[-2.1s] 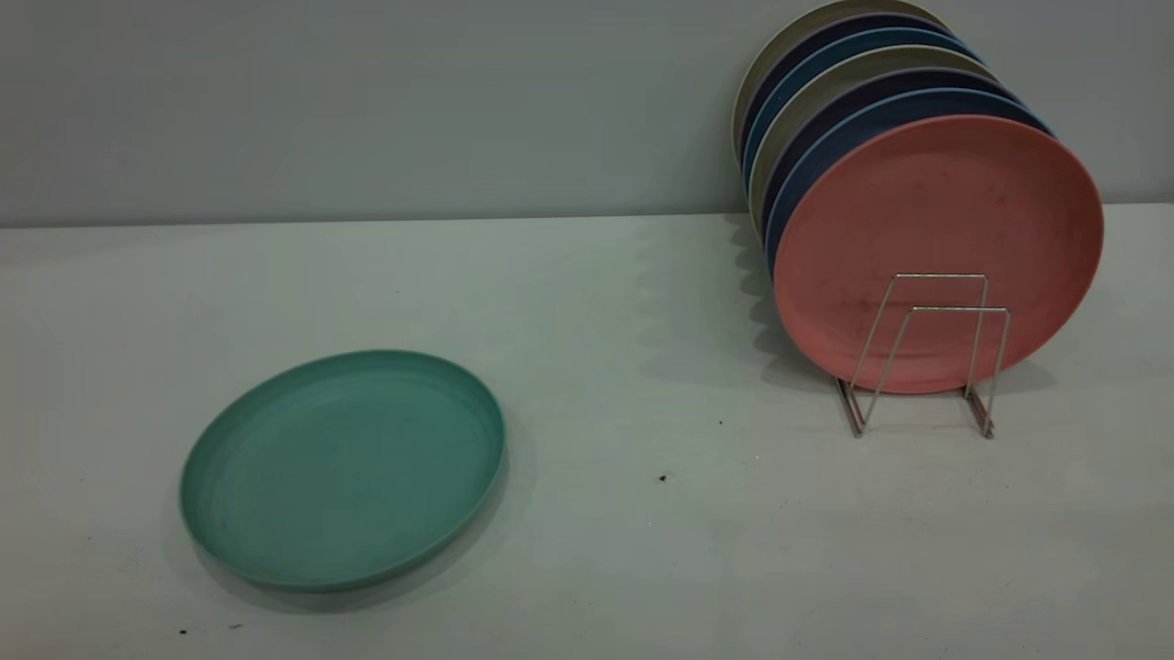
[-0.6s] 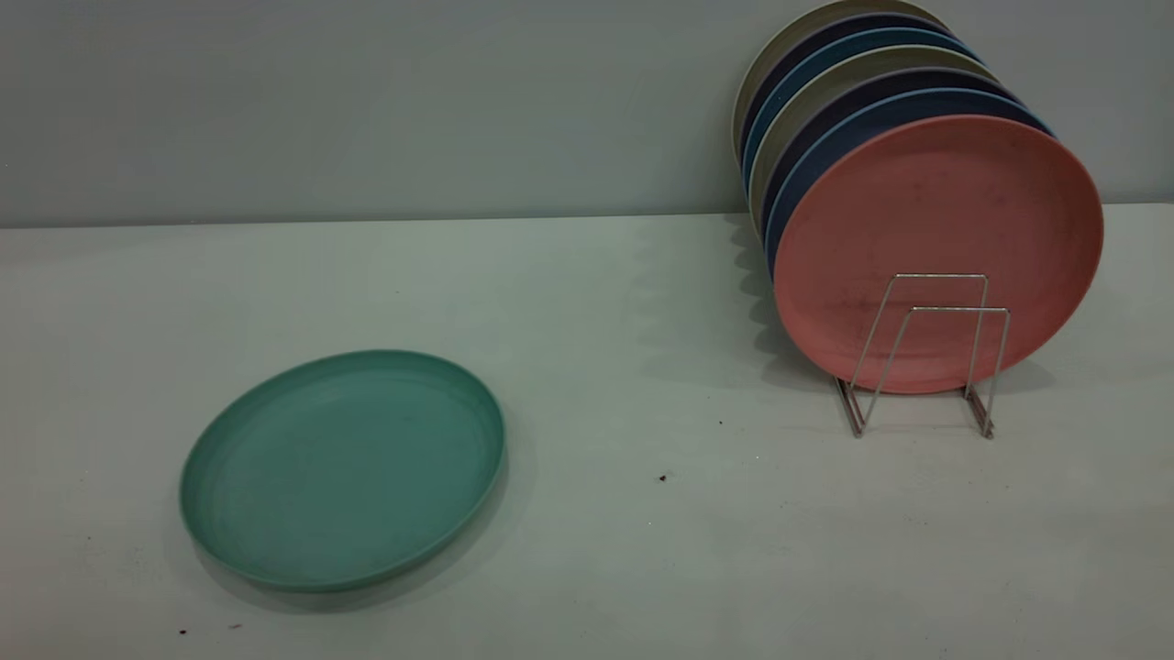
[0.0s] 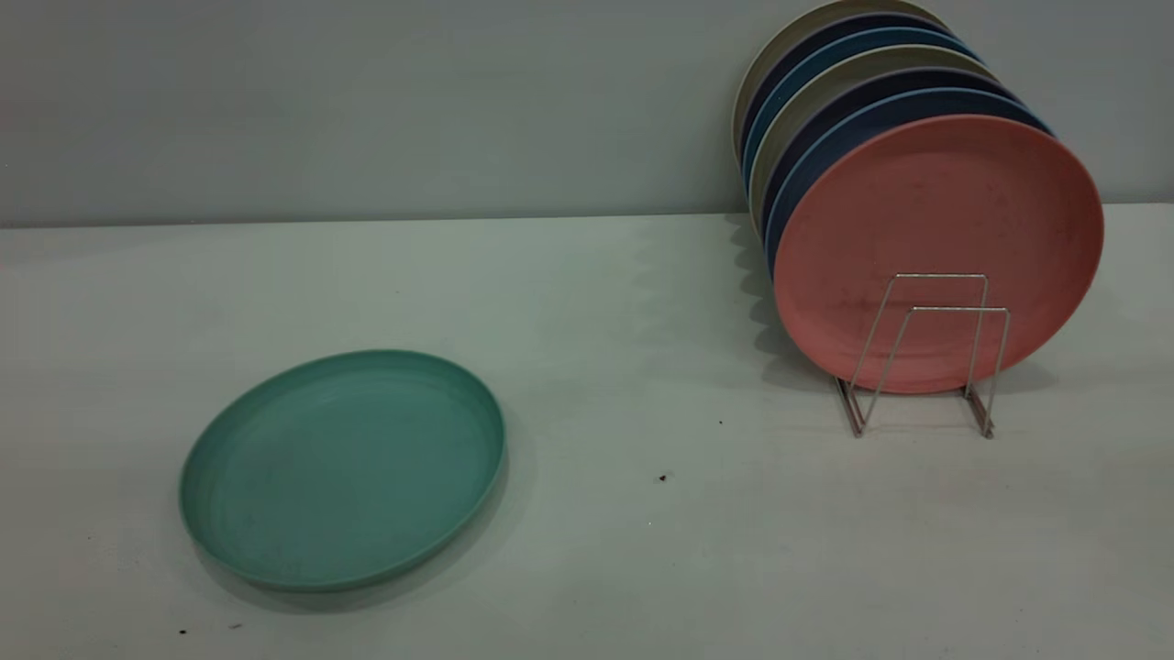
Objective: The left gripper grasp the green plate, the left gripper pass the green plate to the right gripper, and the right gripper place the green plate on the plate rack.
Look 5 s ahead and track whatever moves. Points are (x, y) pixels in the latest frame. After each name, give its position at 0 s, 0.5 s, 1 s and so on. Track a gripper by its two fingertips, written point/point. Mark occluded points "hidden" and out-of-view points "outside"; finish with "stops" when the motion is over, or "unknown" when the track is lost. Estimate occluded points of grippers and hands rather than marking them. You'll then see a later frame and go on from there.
green plate: (343, 469) (343, 469) (343, 469) (343, 469) (343, 469) (345, 469) (350, 468) (363, 426) (379, 356) (406, 347) (436, 350)
robot's left gripper: outside outside outside/(55, 255) (47, 378)/(127, 356) (161, 464)/(221, 439) (196, 484)/(245, 461) (216, 474)/(230, 467) (228, 474)/(229, 474) (254, 344)/(255, 344) (286, 340)/(287, 340) (300, 332)/(301, 332)
robot's right gripper: outside outside (818, 154)/(883, 151) (595, 334)/(668, 322) (594, 323)/(667, 314) (594, 321)/(668, 311) (595, 317)/(669, 307) (606, 322)/(679, 315) (628, 248)/(691, 261) (556, 270)/(611, 294) (550, 310)/(604, 337)

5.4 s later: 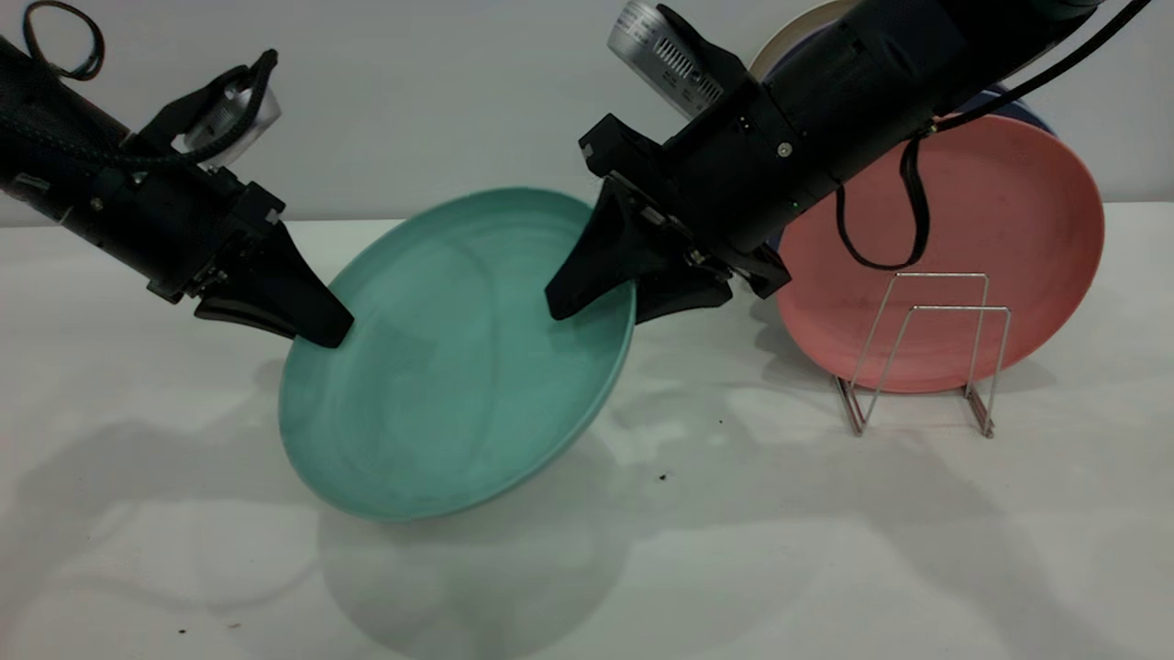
green plate: (457, 352) (465, 358) (504, 399) (632, 310) (903, 110) (968, 92) (950, 156) (948, 80) (937, 128) (951, 139) (964, 270)
robot's left gripper: (342, 335)/(343, 335) (334, 339)/(357, 326) (327, 320)/(364, 282) (296, 180)/(327, 145) stops
robot's right gripper: (553, 304)/(586, 322) (574, 313)/(585, 318) (618, 351)/(624, 351) (685, 185)/(686, 178) outside outside (1017, 56)/(1019, 48) outside (1006, 34)/(1007, 25) (1021, 45)/(1023, 35) (1013, 65)/(1022, 31)

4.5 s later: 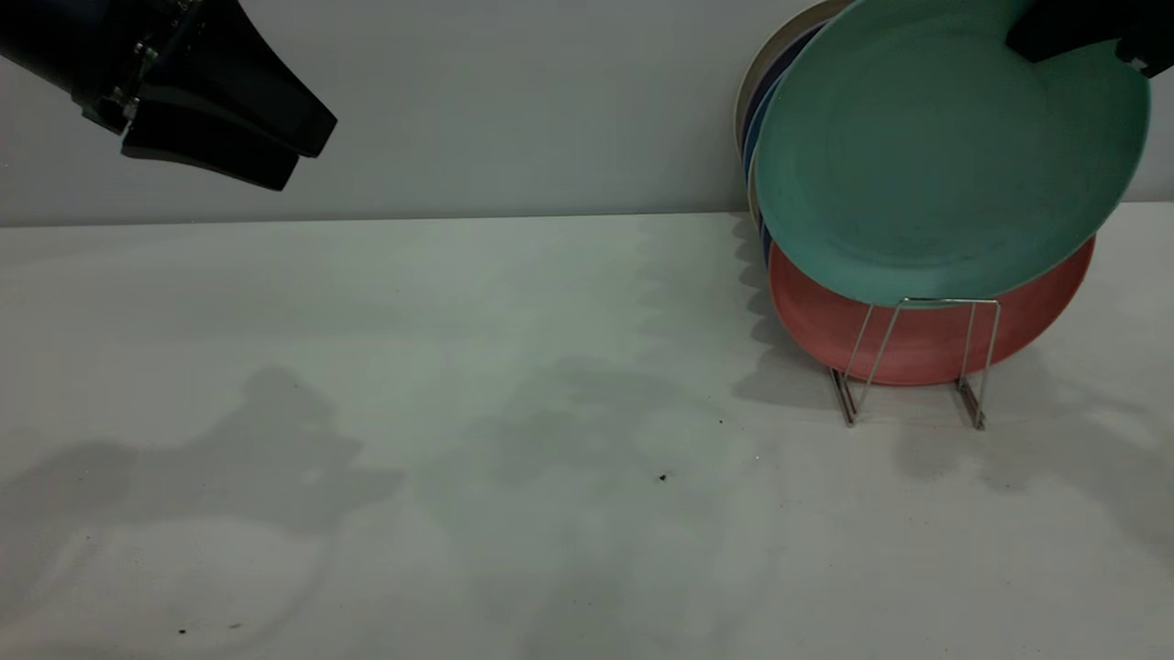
green plate: (952, 139) (964, 275) (948, 279) stops
robot's left gripper: (293, 172)/(326, 140) (293, 172)/(326, 140) (280, 144)/(310, 102) outside outside outside outside outside outside outside outside
robot's right gripper: (1021, 45)/(1023, 35) (1013, 66)/(1022, 31) outside outside outside outside outside outside outside outside outside

